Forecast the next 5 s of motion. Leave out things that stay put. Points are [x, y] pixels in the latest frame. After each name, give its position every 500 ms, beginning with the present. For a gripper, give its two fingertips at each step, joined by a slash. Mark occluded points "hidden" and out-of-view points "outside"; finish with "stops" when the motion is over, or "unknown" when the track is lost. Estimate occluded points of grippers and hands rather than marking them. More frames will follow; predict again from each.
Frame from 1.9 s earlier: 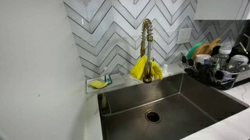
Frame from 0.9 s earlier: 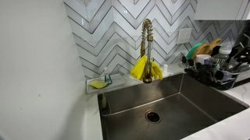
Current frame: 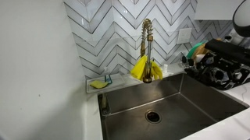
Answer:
yellow rubber glove: [146, 68] [146, 68] [146, 68] [146, 68] [146, 68] [146, 68] [146, 68] [146, 67] [147, 64] [148, 59] [148, 52]
gripper: [223, 86]/[203, 74] [201, 84]/[187, 71] [183, 78]/[175, 67] [179, 77]/[172, 65] [169, 71]/[166, 60] [161, 71]/[159, 62] [155, 69]/[155, 65] [154, 66]/[154, 66] [154, 60]/[154, 60] [155, 51]/[155, 51] [156, 45]/[156, 45]

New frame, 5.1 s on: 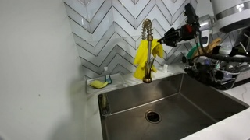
yellow rubber glove: [148, 50] [154, 44] [165, 43] [171, 42] [173, 34] [173, 32] [164, 22] [157, 20] [153, 20] [149, 21] [146, 21]
gripper: [157, 43]/[157, 43] [163, 37]/[163, 36] [173, 32]/[173, 32] [179, 29]/[179, 29] [182, 18]/[182, 17] [181, 17]/[181, 16] [173, 4]/[173, 4] [163, 4]/[164, 4] [155, 6]/[155, 5] [155, 7]/[155, 6] [149, 6]/[149, 6]

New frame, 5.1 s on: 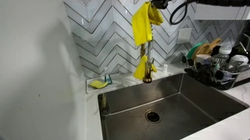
yellow rubber glove: [145, 21] [146, 22] [150, 21] [153, 24] [151, 25] [149, 26] [148, 28] stops
gripper: [148, 7]/[148, 7] [150, 9]/[150, 9] [159, 11]/[159, 11] [162, 18]/[162, 18] [158, 17]/[158, 17] [153, 16]/[153, 15] [154, 21]/[156, 14] [157, 28]/[161, 15] [160, 31]/[162, 19] [176, 38]/[173, 26] [191, 57]/[182, 44]

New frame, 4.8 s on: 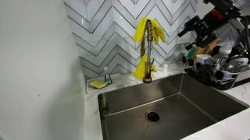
yellow rubber glove: [144, 69] [144, 69] [144, 69] [144, 69] [144, 69] [144, 69] [144, 69] [144, 69] [146, 68] [152, 62] [160, 60]
gripper: [186, 49]/[179, 37] [192, 61]/[183, 48] [189, 65]/[180, 52] [180, 73]/[172, 60] [170, 72]/[165, 61] [162, 75]/[158, 64] [155, 73]/[153, 67] [152, 70]/[152, 70] [156, 66]/[156, 66] [163, 57]/[163, 57] [173, 53]/[173, 53]

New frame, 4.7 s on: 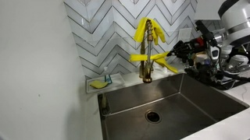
yellow rubber glove: [154, 60] [164, 59] [175, 58] [190, 57] [189, 55] [188, 56] [202, 39] [197, 28] [192, 25] [178, 21] [165, 15]
gripper: [167, 55]/[167, 55] [175, 53]/[175, 53] [182, 52]/[182, 52] [193, 47]/[193, 47] [195, 43]/[194, 43] [194, 33]/[194, 33] [200, 12]/[200, 11] [192, 3]/[192, 3] [189, 1]/[189, 0] outside outside

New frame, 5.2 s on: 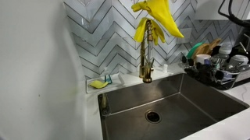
yellow rubber glove: [159, 12] [161, 13] [154, 11] [150, 13] [148, 15] [146, 18] [146, 17] [144, 15] [141, 13] [142, 18] [143, 30]
gripper: outside outside outside outside outside outside outside outside outside outside [136, 1]/outside

